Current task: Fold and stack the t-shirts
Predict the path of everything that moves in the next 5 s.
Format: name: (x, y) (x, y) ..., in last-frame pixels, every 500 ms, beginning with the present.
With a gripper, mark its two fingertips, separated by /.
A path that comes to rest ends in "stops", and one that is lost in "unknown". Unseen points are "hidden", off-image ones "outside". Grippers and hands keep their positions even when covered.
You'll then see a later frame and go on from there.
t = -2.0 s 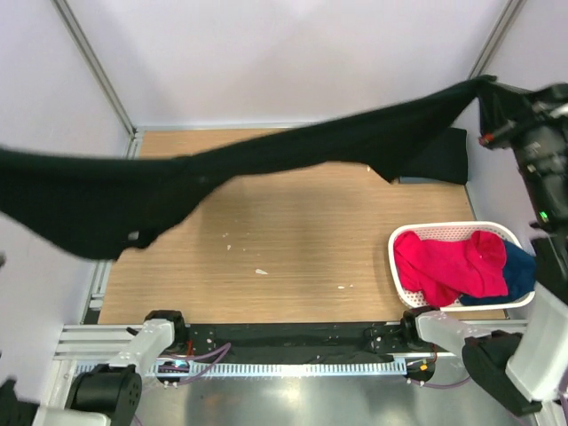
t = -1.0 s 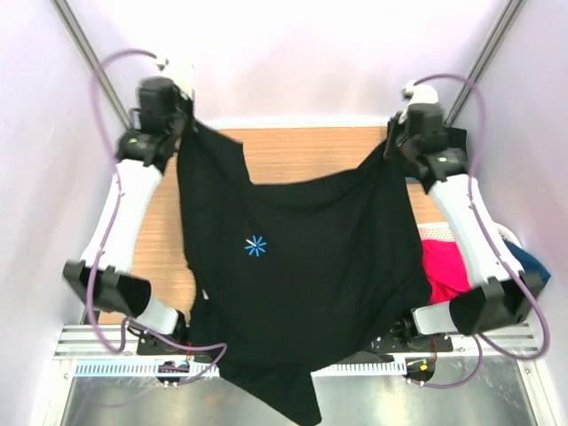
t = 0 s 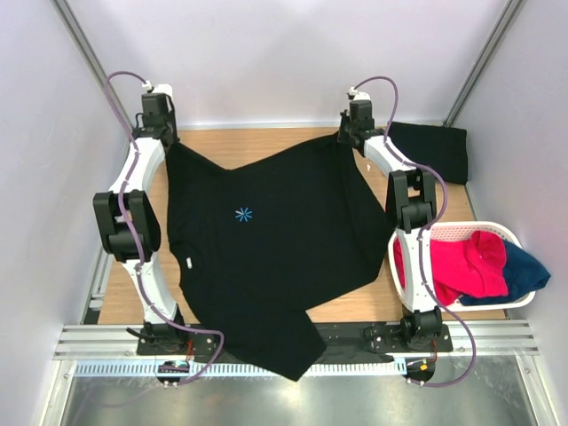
black t-shirt with blue star print: (272, 242) (265, 237) (261, 234) (263, 225) (268, 232) (271, 239) (275, 245) stops
robot's left gripper: (165, 135)/(165, 135) (130, 159)/(131, 159) (124, 164)/(124, 164) (137, 141)/(137, 141) (158, 167)/(158, 167) (167, 202)/(167, 202) (188, 228)/(188, 228) (167, 215)/(167, 215) (166, 224)/(166, 224) (160, 225)/(193, 222) (177, 242)/(191, 229)
robot's right gripper: (340, 135)/(340, 135) (330, 125)/(330, 125) (320, 117)/(320, 117) (329, 107)/(329, 107) (335, 125)/(335, 125) (345, 146)/(345, 146) (352, 175)/(352, 175) (362, 150)/(362, 150) (361, 152)/(361, 152) (348, 162)/(370, 165) (328, 149)/(346, 150)

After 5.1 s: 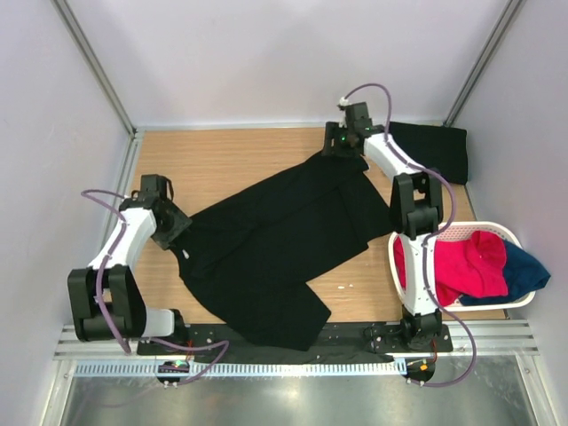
black t-shirt with blue star print: (275, 246) (273, 245) (255, 230) stops
robot's left gripper: (175, 244)/(189, 230) (175, 235)/(185, 225) (166, 186)/(175, 181) (155, 171)/(171, 163) (196, 236)/(208, 227) (192, 240)/(203, 231) (185, 227)/(198, 218) (171, 201)/(183, 188) (164, 215)/(172, 204) (169, 210)/(172, 207) (166, 198)/(167, 198)
robot's right gripper: (324, 154)/(341, 155) (330, 166)/(347, 168) (336, 185)/(355, 188) (339, 178)/(358, 180) (361, 236)/(363, 236) (371, 239)/(373, 239) (361, 204)/(375, 207) (364, 196)/(375, 202) (367, 199)/(379, 205) (374, 199)/(386, 205) (374, 201)/(384, 207)

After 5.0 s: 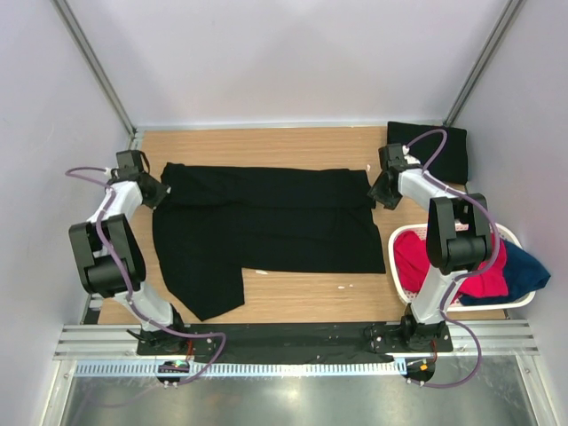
black t-shirt with blue star print: (253, 229) (253, 229) (253, 228) (254, 216) (253, 207) (254, 204) (256, 217) (257, 226) stops
robot's left gripper: (167, 199)/(167, 199) (167, 201)/(167, 201) (165, 190)/(166, 189) (145, 126)/(145, 126) (147, 105)/(148, 105) (155, 94)/(156, 94) (160, 131)/(160, 131) (161, 170)/(161, 170) (168, 201)/(169, 201) (165, 210)/(181, 210) (166, 182)/(192, 170)
robot's right gripper: (375, 200)/(385, 206) (370, 205)/(378, 210) (374, 200)/(374, 200) (377, 138)/(377, 138) (377, 127)/(377, 127) (375, 124)/(375, 124) (376, 141)/(376, 141) (377, 158)/(377, 158) (376, 184)/(376, 184) (373, 185)/(380, 187) (353, 153)/(369, 157)

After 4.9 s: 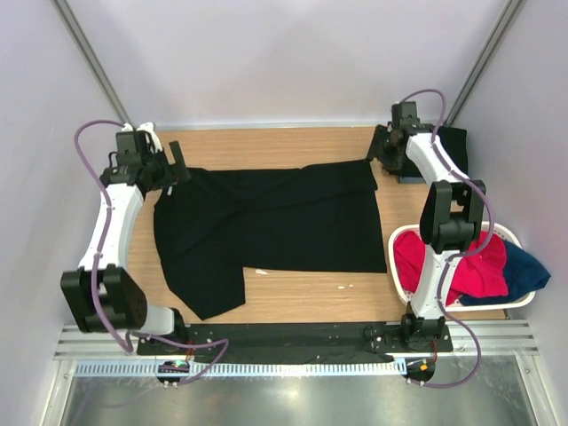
black t-shirt with blue star print: (257, 227) (257, 227) (257, 227) (257, 228) (257, 228) (257, 228) (257, 216) (258, 199) stops
robot's left gripper: (161, 184)/(189, 175) (177, 181)/(194, 169) (174, 181)/(186, 170) (165, 187)/(177, 174) (164, 174)/(182, 159) (183, 203)/(200, 185) (180, 197)/(195, 180) (182, 177)/(196, 160) (167, 156)/(187, 137) (174, 255)/(190, 232) (190, 281)/(201, 264)
robot's right gripper: (365, 162)/(380, 167) (327, 160)/(343, 163) (339, 168)/(353, 173) (345, 172)/(360, 177) (346, 162)/(362, 166) (340, 182)/(357, 185) (342, 179)/(359, 182) (337, 152)/(354, 156) (341, 125)/(365, 131) (345, 196)/(370, 205) (347, 208)/(371, 218)

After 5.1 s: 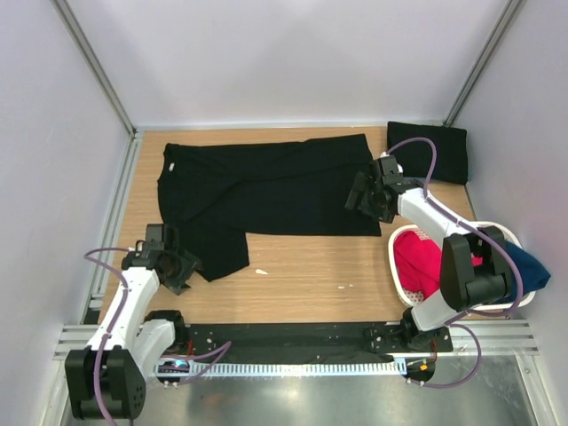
black t-shirt with blue star print: (258, 196) (258, 196) (258, 196) (258, 196) (258, 195) (260, 190) (264, 180) (266, 173) stops
robot's left gripper: (190, 285)/(201, 268) (195, 275)/(202, 264) (197, 267)/(198, 267) (194, 267)/(195, 267) (193, 263)/(193, 262) (183, 239)/(184, 239) (174, 202)/(174, 202) (173, 172)/(173, 172) (178, 170)/(179, 170) (183, 168)/(183, 168) (185, 163)/(186, 163)
robot's right gripper: (348, 208)/(373, 218) (355, 214)/(377, 224) (368, 222)/(384, 230) (372, 229)/(385, 235) (377, 231)/(381, 233) (381, 227)/(381, 227) (380, 198)/(380, 198) (374, 176)/(374, 176) (372, 167)/(372, 167) stops

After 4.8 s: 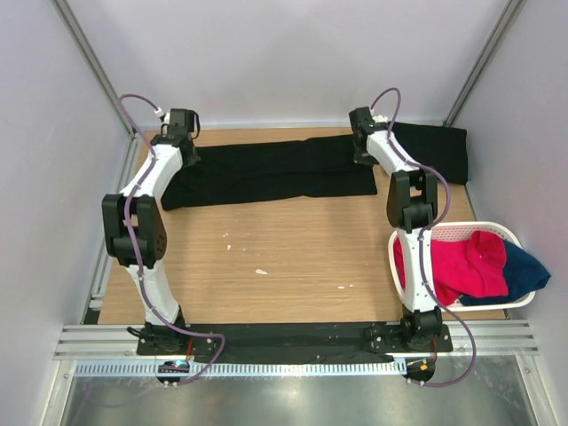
black t-shirt with blue star print: (268, 171) (269, 170) (269, 170) (269, 170) (269, 170) (270, 170) (271, 187) (274, 203) (280, 216) (285, 227) (285, 227)
robot's left gripper: (185, 163)/(185, 163) (188, 159)/(188, 159) (200, 153)/(200, 153) (191, 155)/(209, 152) (191, 183)/(211, 162) (200, 190)/(215, 167) (195, 175)/(213, 156) (213, 153)/(234, 139) (256, 154)/(278, 145) (238, 118)/(263, 110) (231, 253)/(255, 242)
robot's right gripper: (369, 166)/(369, 166) (367, 163)/(371, 164) (360, 164)/(367, 166) (350, 159)/(364, 162) (322, 156)/(346, 154) (320, 167)/(342, 158) (314, 200)/(337, 192) (281, 262)/(306, 252) (271, 291)/(299, 282) (300, 192)/(330, 197) (326, 258)/(352, 263)

